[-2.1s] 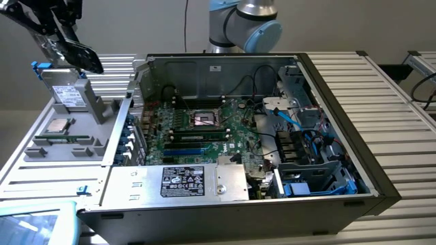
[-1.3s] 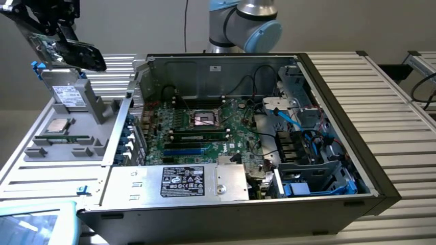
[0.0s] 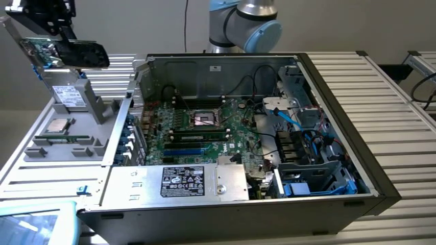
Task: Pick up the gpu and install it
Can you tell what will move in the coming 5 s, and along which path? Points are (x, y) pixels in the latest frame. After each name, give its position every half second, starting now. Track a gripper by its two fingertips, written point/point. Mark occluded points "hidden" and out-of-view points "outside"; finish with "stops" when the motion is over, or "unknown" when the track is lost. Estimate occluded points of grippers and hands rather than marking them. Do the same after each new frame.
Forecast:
graphics card: (66, 52) (66, 52) (65, 52) (71, 52) (77, 52) (85, 52) (94, 52) (104, 52) (114, 51) (124, 49) (134, 48)
gripper: (72, 46)/(67, 50) (72, 46)/(68, 50) (72, 46)/(68, 50) (76, 46)/(72, 50) (84, 46)/(81, 50) (93, 46)/(90, 51) (102, 46)/(99, 51) (111, 46)/(109, 50) (122, 43)/(120, 48) (132, 41)/(130, 46) (142, 40)/(141, 45)

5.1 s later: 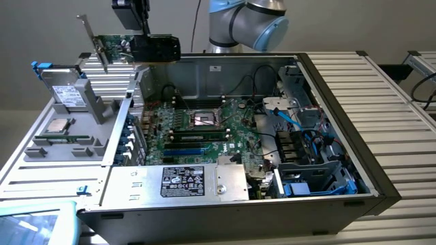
graphics card: (136, 48) (147, 48) (158, 48) (168, 48) (173, 49) (173, 53) (173, 59) (173, 60) stops
gripper: (145, 40)/(143, 45) (155, 39)/(154, 44) (166, 39)/(165, 44) (176, 39)/(176, 44) (180, 41)/(180, 45) (181, 44)/(180, 49) (181, 50)/(180, 55) (181, 54)/(180, 59) stops

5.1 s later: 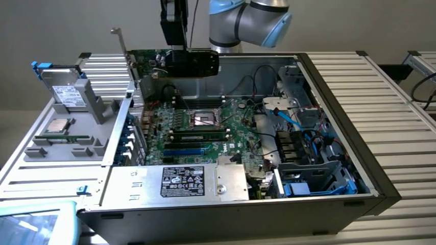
graphics card: (172, 63) (173, 68) (173, 74) (174, 79) (174, 85) (175, 91) (176, 97) (177, 102) (178, 108) (178, 112) (178, 115)
gripper: (181, 54)/(180, 59) (181, 56)/(180, 62) (181, 63)/(181, 68) (181, 70)/(181, 76) (182, 76)/(182, 82) (184, 83)/(183, 89) (184, 88)/(184, 94) (185, 93)/(185, 100) (186, 99)/(185, 105) (186, 103)/(186, 109) (186, 106)/(186, 113)

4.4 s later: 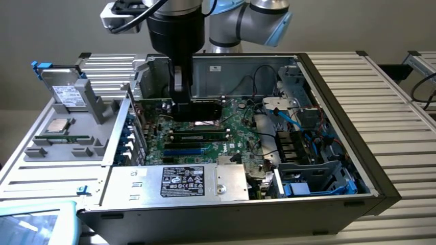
graphics card: (178, 111) (178, 114) (179, 118) (179, 121) (179, 123) (179, 125) (179, 126) stops
gripper: (186, 102)/(186, 109) (186, 106)/(186, 112) (187, 109)/(186, 116) (187, 112)/(187, 119) (187, 116)/(187, 122) (187, 117)/(187, 123) (187, 118)/(187, 124) stops

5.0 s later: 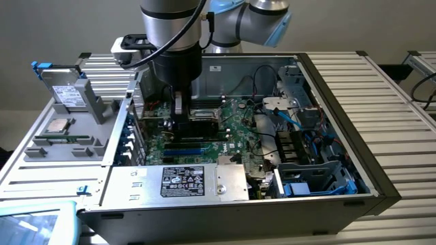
graphics card: (178, 129) (177, 130) (176, 132) (176, 133) (176, 133) (176, 134) (176, 135) (176, 136) stops
gripper: (186, 120)/(185, 126) (185, 122)/(184, 129) (184, 124)/(184, 131) (184, 125)/(184, 131) (184, 126)/(184, 132) (185, 126)/(184, 133) (184, 128)/(184, 134) (184, 129)/(184, 135) stops

